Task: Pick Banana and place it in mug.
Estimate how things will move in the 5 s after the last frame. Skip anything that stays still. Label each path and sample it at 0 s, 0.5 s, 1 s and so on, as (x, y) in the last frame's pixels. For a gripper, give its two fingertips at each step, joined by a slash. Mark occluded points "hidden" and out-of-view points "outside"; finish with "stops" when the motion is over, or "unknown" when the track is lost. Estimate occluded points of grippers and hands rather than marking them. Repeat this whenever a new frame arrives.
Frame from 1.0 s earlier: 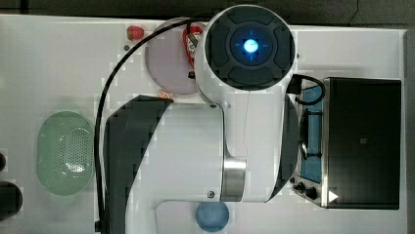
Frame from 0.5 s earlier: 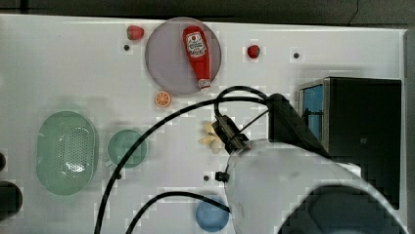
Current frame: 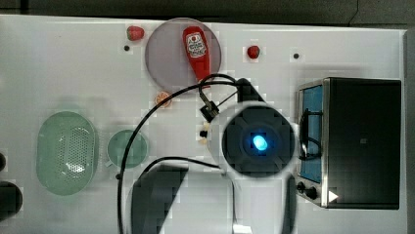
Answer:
peeled toy banana: (213, 136) (213, 136) (213, 136) (213, 136) hidden (213, 140) hidden hidden (163, 154) (118, 166) (126, 160)
gripper: (238, 152)/(213, 120) (233, 164)/(213, 141) (236, 149)/(218, 128) (231, 152)/(214, 133) (222, 141)/(212, 131) (223, 144)/(214, 134) (230, 141)/(219, 129) (234, 144)/(219, 128) (170, 153)/(156, 139) (104, 173)/(92, 161) (117, 164)/(108, 152)

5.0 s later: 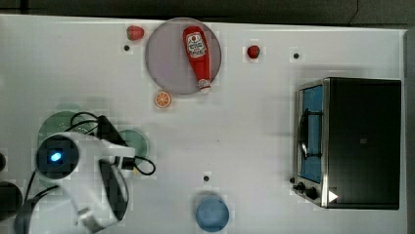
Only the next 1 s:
gripper: (118, 163)/(109, 150) (138, 159)/(127, 139) (138, 165)/(123, 140)

